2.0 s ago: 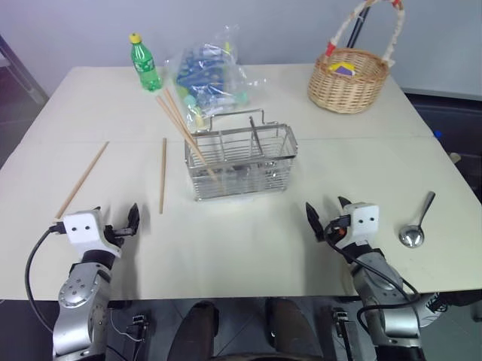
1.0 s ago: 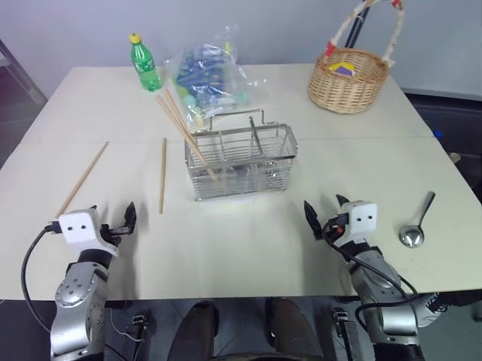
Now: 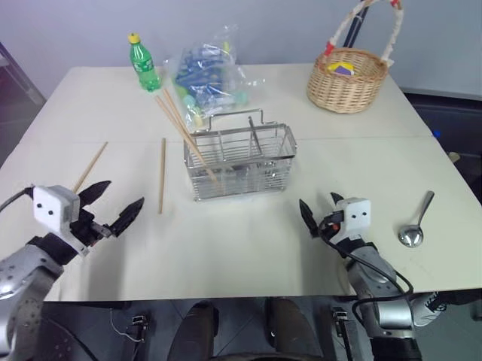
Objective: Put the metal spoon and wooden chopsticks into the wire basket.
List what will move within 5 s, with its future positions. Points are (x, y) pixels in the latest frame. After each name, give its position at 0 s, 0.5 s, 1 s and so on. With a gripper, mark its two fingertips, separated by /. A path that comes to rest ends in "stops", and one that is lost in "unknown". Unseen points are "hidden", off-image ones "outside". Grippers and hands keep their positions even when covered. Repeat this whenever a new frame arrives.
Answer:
metal spoon: (417, 223) (417, 223) (417, 223) (417, 223) (417, 223) (417, 223) (417, 223) (418, 223) (420, 222) (409, 172) (364, 130)
left gripper: (111, 181)/(144, 198) (143, 182)/(166, 208) (167, 184)/(182, 216) (187, 186)/(196, 222) (198, 189)/(205, 225) (200, 188)/(208, 223) (196, 189)/(208, 225) (196, 185)/(209, 220) (195, 181)/(209, 216) (196, 179)/(208, 215) (191, 174)/(203, 211)
right gripper: (300, 199)/(331, 193) (304, 192)/(336, 187) (311, 184)/(343, 180) (340, 176)/(374, 174) (396, 189)/(430, 189) (394, 199)/(429, 202) (395, 200)/(431, 204) (407, 207)/(436, 210) (417, 211)/(427, 213) (409, 168)/(415, 169) (364, 130)/(370, 130)

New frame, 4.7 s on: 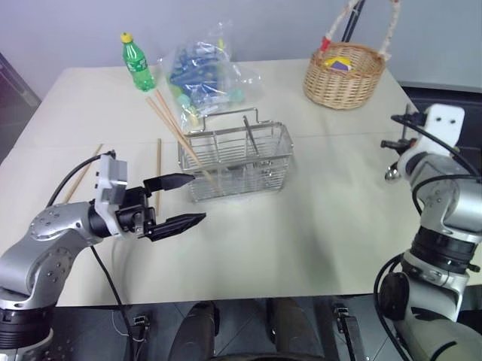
metal spoon: (399, 146) (341, 120) (283, 95) (261, 89) (268, 136) (270, 148) (272, 148) stops
left gripper: (195, 177)/(206, 214) (188, 173)/(201, 209) (181, 169)/(196, 203) (178, 169)/(195, 201) (177, 169)/(194, 200) (161, 174)/(180, 201) (145, 177)/(169, 194) (131, 178)/(159, 185) (122, 178)/(154, 176) (127, 159)/(160, 157) (131, 141)/(166, 138)
right gripper: (400, 144)/(405, 145) (340, 121)/(346, 120) (281, 98)/(287, 95) (257, 91)/(263, 87) (246, 100)/(275, 84) (273, 111)/(307, 88) (282, 148)/(309, 116) (285, 191)/(303, 150) (287, 226)/(298, 177) (288, 221)/(301, 173) (289, 215)/(303, 170)

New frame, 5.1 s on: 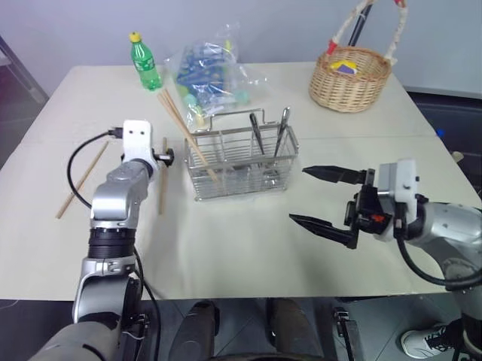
wooden chopstick: (163, 176) (163, 176) (163, 176) (156, 177) (135, 173) (108, 96) (146, 44) (201, 55) (205, 77) (242, 122) (246, 135)
left gripper: (134, 151)/(170, 149) (142, 165)/(178, 164) (138, 169)/(172, 169) (140, 172)/(159, 172) (133, 168)/(138, 168) (101, 75)/(107, 75) (138, 14)/(145, 14) (197, 33)/(203, 33) (203, 81)/(209, 82) (206, 100)/(226, 108) (200, 87)/(224, 93)
right gripper: (288, 214)/(302, 170) (290, 210)/(304, 166) (293, 209)/(306, 164) (298, 208)/(312, 163) (302, 208)/(316, 163) (300, 204)/(316, 160) (297, 202)/(314, 158) (294, 201)/(312, 158) (291, 200)/(309, 158) stops

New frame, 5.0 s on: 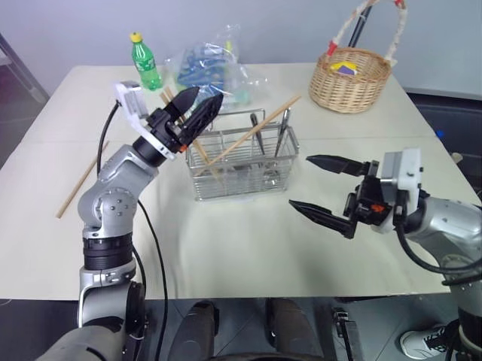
wooden chopstick: (82, 180) (82, 180) (82, 180) (82, 180) (82, 180) (82, 180) (78, 179) (92, 103) (134, 56) (176, 64) (196, 82)
left gripper: (200, 87)/(224, 93) (120, 0)/(143, 0) (44, 109)/(79, 107) (33, 162)/(73, 160) (51, 175)/(90, 175) (55, 179)/(87, 179) (64, 180)/(79, 181) (89, 105)/(94, 106) (131, 48)/(136, 50) (173, 59)/(177, 61) (194, 87)/(200, 90)
right gripper: (288, 200)/(306, 158) (286, 202)/(302, 159) (283, 220)/(294, 172) (282, 224)/(292, 176) (282, 219)/(294, 173) (281, 215)/(294, 169) (281, 210)/(296, 165) (281, 208)/(297, 165) (279, 208)/(296, 166) (276, 203)/(295, 162) (275, 195)/(295, 156)

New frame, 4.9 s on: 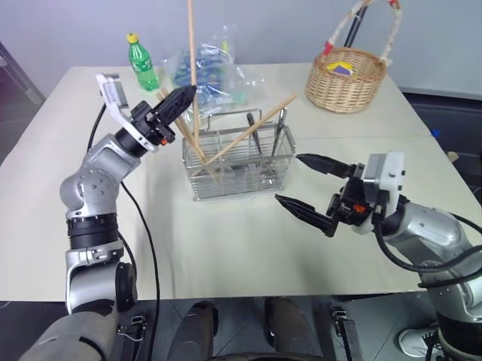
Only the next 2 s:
wooden chopstick: (194, 74) (205, 113) (206, 130) (200, 132) (194, 134)
left gripper: (193, 85)/(197, 87) (198, 96)/(212, 101) (169, 94)/(191, 99) (117, 85)/(144, 86) (65, 75)/(98, 74)
right gripper: (275, 195)/(295, 156) (275, 194)/(296, 155) (280, 188)/(303, 151) (288, 177)/(315, 145) (297, 166)/(326, 139)

